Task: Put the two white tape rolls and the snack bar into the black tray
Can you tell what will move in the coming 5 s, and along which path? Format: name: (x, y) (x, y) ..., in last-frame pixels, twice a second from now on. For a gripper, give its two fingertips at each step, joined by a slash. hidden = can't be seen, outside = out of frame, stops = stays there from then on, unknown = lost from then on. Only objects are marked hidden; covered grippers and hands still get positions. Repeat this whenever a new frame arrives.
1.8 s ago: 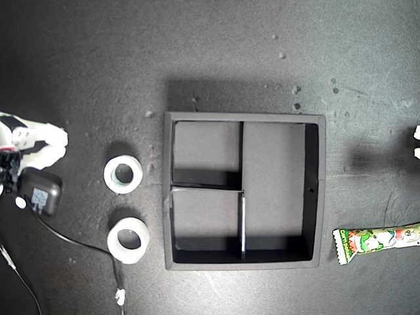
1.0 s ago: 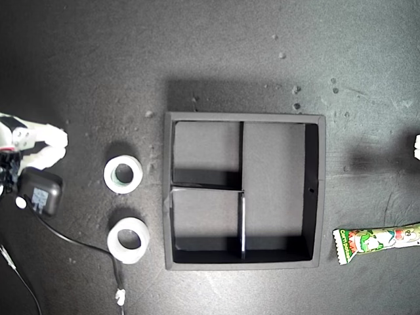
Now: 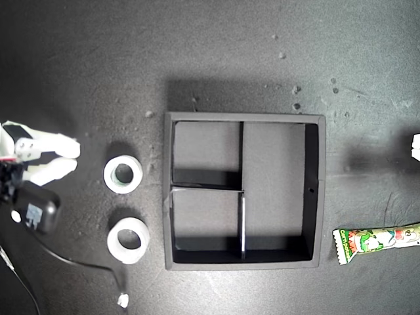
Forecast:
small white tape roll: (123, 174) (123, 174) (123, 174) (123, 174) (123, 174) (123, 174) (123, 173) (119, 171) (107, 166) (105, 158) (143, 197)
left gripper: (79, 150)/(76, 163) (90, 140)/(81, 165) (91, 133)/(81, 167) (115, 159)/(96, 192) (126, 181)/(102, 212) (123, 185)/(102, 214) (126, 174)/(109, 200) (120, 170)/(106, 188) (107, 166)/(97, 181) (105, 159)/(97, 177) (145, 197)/(135, 218)
right gripper: (413, 142)/(412, 152) (405, 150)/(405, 160) (401, 150)/(400, 160) (406, 145)/(404, 155) (404, 138)/(402, 148) (396, 133)/(394, 143) outside outside outside (368, 219)/(385, 257) (380, 228)/(391, 269)

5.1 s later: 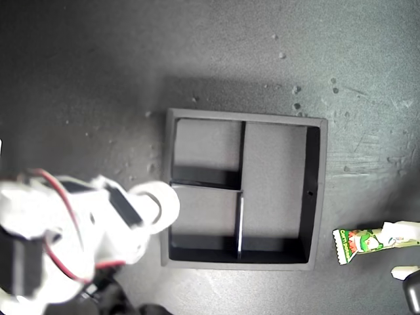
small white tape roll: (153, 207) (201, 252) (202, 252) (209, 227) (211, 211) stops
large white tape roll: (129, 240) (129, 240) (129, 240) (129, 240) (129, 240) (129, 240) (129, 240) (131, 237) (145, 220) (159, 203) (188, 167)
green wrapped snack bar: (396, 238) (395, 239) (396, 235) (396, 232) (406, 206) (398, 161) (371, 164) (328, 173) (306, 176) (285, 179) (280, 180)
left gripper: (155, 207)/(145, 229) (205, 250)/(195, 266) (209, 246)/(193, 269) (207, 223)/(186, 251) (176, 181)/(159, 214) (102, 238)/(85, 270) (111, 241)/(93, 272) (130, 237)/(115, 262) (146, 220)/(133, 242) (161, 202)/(151, 221) (190, 166)/(201, 186)
right gripper: (383, 230)/(392, 272) (383, 222)/(394, 260) (386, 223)/(395, 249) (386, 222)/(394, 242) (398, 195)/(404, 214) (386, 150)/(387, 172) (360, 164)/(374, 181) (308, 180)/(328, 192) (294, 172)/(326, 191) (280, 163)/(324, 189) (329, 234)/(349, 252)

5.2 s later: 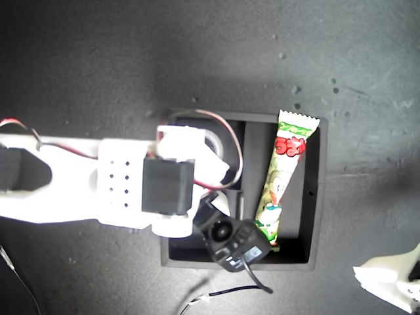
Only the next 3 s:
large white tape roll: (201, 150) (203, 161) stops
left gripper: (203, 150)/(224, 171) (182, 131)/(174, 162) (88, 137)/(81, 155) (81, 154)/(77, 166) (77, 154)/(74, 167) (66, 152)/(63, 164) (66, 153)/(63, 165)
right gripper: (354, 270)/(362, 283) (387, 249)/(388, 262) outside (400, 149)/(400, 160) (407, 147)/(407, 158) (414, 145)/(415, 158) (412, 140)/(415, 158)

